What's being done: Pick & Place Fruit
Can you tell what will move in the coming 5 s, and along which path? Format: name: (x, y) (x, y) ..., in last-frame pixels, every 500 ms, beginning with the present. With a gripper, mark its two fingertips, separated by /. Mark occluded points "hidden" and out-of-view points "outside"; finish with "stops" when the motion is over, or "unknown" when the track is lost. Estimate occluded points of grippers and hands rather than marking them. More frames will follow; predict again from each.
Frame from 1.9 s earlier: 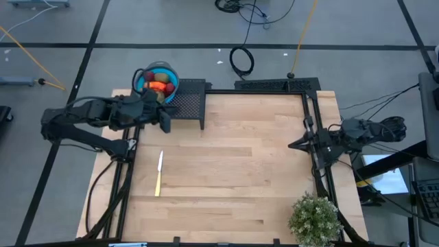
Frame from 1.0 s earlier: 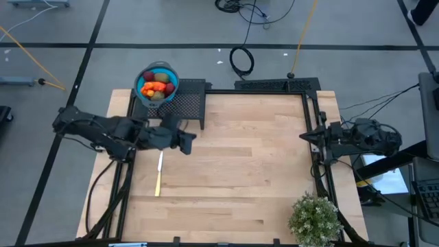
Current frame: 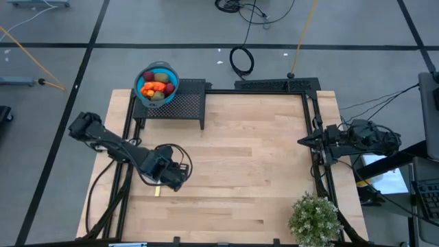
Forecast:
knife with cream handle: (159, 174) (159, 174) (159, 174) (161, 174) (166, 172) (189, 161) (191, 156) (180, 155) (194, 149) (205, 134) (201, 109)
robot's left gripper: (167, 168)/(173, 169) (150, 177)/(163, 178) (152, 182)/(163, 183) (155, 183)/(160, 184) (159, 182)/(162, 182) (188, 172)/(190, 173) (204, 163)/(204, 166) (186, 170)/(184, 174) (201, 162)/(200, 165) (209, 145)/(210, 146) (203, 118)/(205, 118)

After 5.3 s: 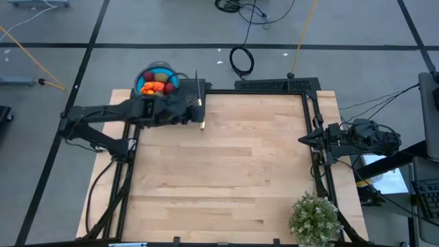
robot's left gripper: (202, 111)/(204, 111) (198, 104)/(201, 104) (195, 103)/(198, 103) (194, 104)/(197, 104) (193, 104)/(196, 104) (192, 102)/(195, 103) (192, 105)/(195, 106) (193, 105)/(196, 105) (191, 105)/(197, 105) (190, 106)/(199, 106) (188, 99)/(195, 99)

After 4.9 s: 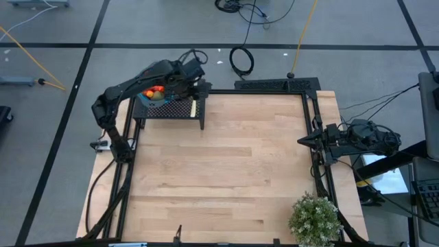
robot's left gripper: (188, 100)/(196, 100) (180, 93)/(188, 93) (187, 93)/(193, 95) (188, 97)/(189, 98) (179, 101)/(179, 101) (172, 116)/(172, 116) (163, 126)/(163, 126) (160, 133)/(160, 133) (157, 136)/(157, 136) (167, 144)/(167, 144) (170, 145)/(170, 145)
robot's right gripper: (297, 141)/(297, 141) (297, 141)/(297, 141) (297, 141)/(297, 141) (297, 141)/(297, 141) (297, 141)/(297, 141) (297, 141)/(297, 141) (297, 141)/(297, 141) (288, 144)/(288, 144) (283, 147)/(283, 147) (278, 150)/(278, 150) (275, 153)/(275, 153)

